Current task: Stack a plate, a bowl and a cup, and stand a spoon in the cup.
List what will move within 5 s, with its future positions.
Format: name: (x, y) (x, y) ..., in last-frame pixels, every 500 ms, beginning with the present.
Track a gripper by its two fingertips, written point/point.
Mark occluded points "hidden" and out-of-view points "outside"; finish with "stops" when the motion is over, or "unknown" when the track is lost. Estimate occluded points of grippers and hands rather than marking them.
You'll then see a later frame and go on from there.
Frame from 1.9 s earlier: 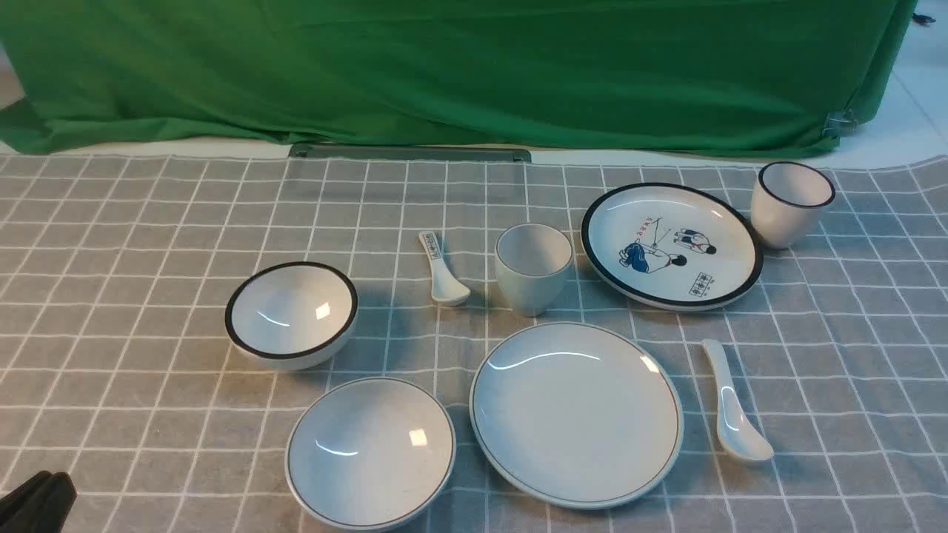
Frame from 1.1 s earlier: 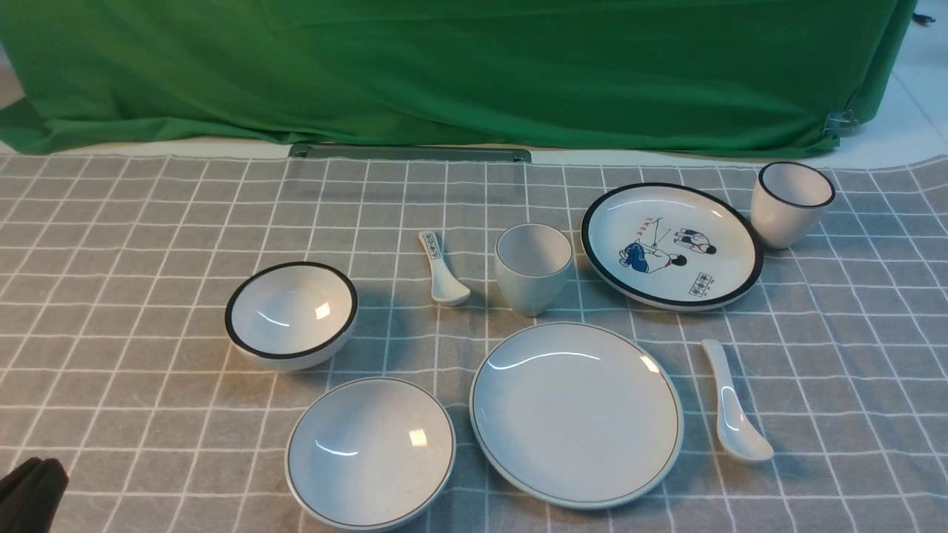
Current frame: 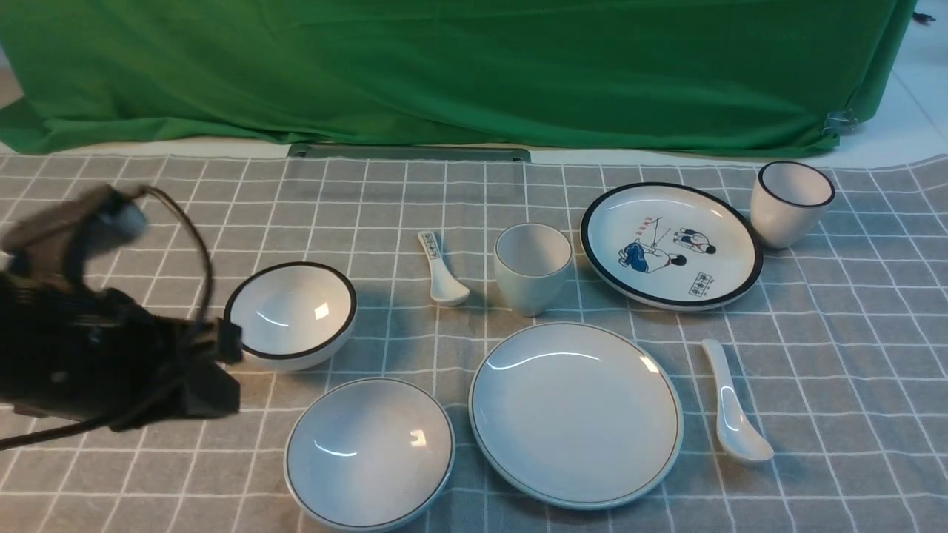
white bowl with thin rim: (370, 453) (370, 453) (370, 453) (440, 400) (536, 395) (575, 392) stops
white cup with thin rim: (533, 268) (533, 268) (533, 268) (533, 268) (533, 268) (533, 268) (533, 268) (535, 234) (568, 345) (574, 364) (578, 371)
robot's left gripper: (210, 385)/(211, 385) (278, 407)/(282, 408) (294, 442)/(320, 446) (409, 328)/(411, 328) (517, 363)/(520, 364) (505, 300)/(547, 308) (479, 229)/(526, 233) (501, 207)/(504, 208) (545, 301)/(548, 302) (542, 319)/(547, 321) (518, 301)/(562, 320)
robot's right gripper: outside outside (888, 449)/(891, 447) outside outside outside outside outside outside outside outside

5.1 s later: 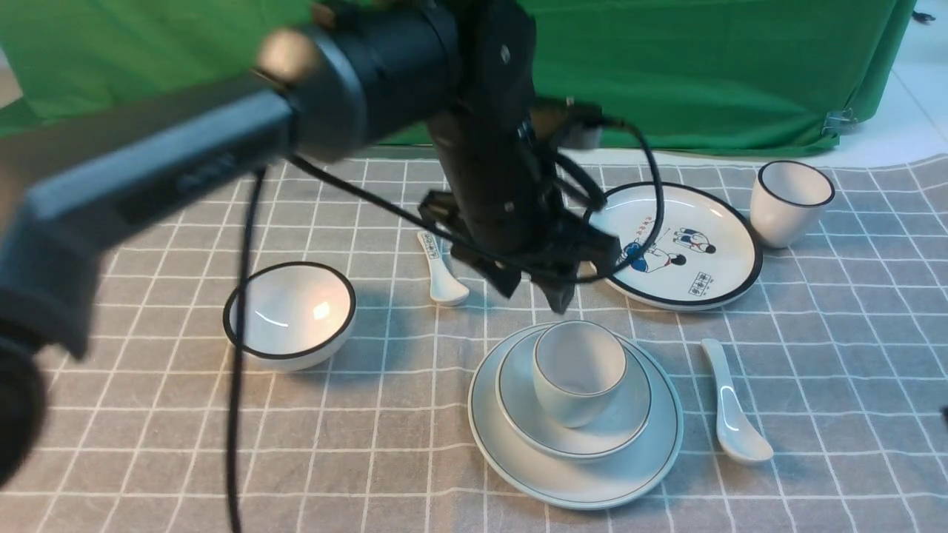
plain white ceramic spoon: (735, 406) (735, 406) (735, 406) (758, 416) (677, 240) (593, 287) (571, 313) (564, 335) stops
robot's left gripper: (518, 277)/(562, 295) (406, 221)/(408, 222) (242, 354)/(243, 355) (198, 353)/(199, 354) (225, 321)/(226, 321) (228, 317)/(229, 317) (227, 314)/(229, 315) (224, 311)/(226, 312) (177, 279)/(179, 279) (37, 318)/(39, 319) outside
robot's right gripper: outside (849, 360)/(855, 360) (702, 346)/(741, 337) (703, 377)/(720, 373) (652, 162)/(673, 156) (553, 213)/(574, 203) (546, 262)/(566, 252) (535, 316)/(581, 289) (828, 229)/(831, 227) outside outside

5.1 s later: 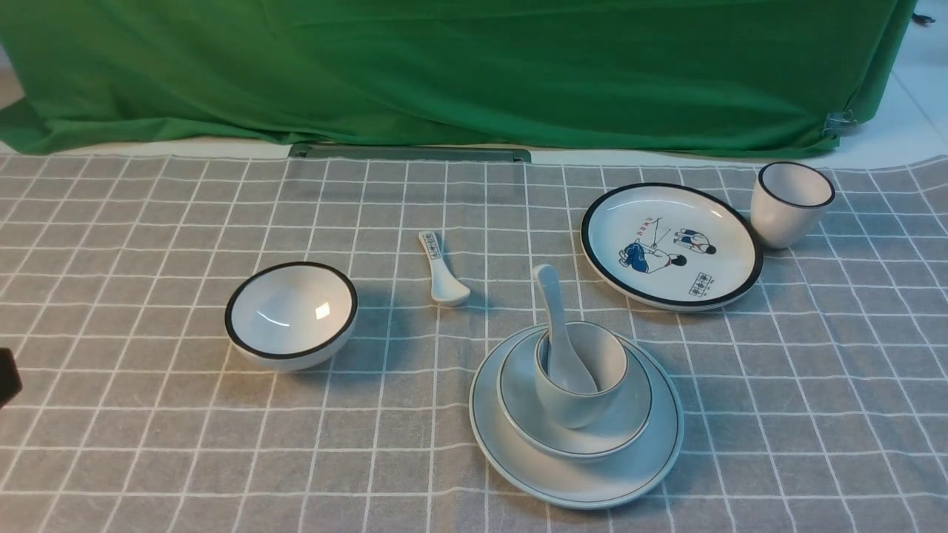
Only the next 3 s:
robot's left gripper: outside (33, 326)/(35, 327) outside (6, 485)/(9, 485) stops

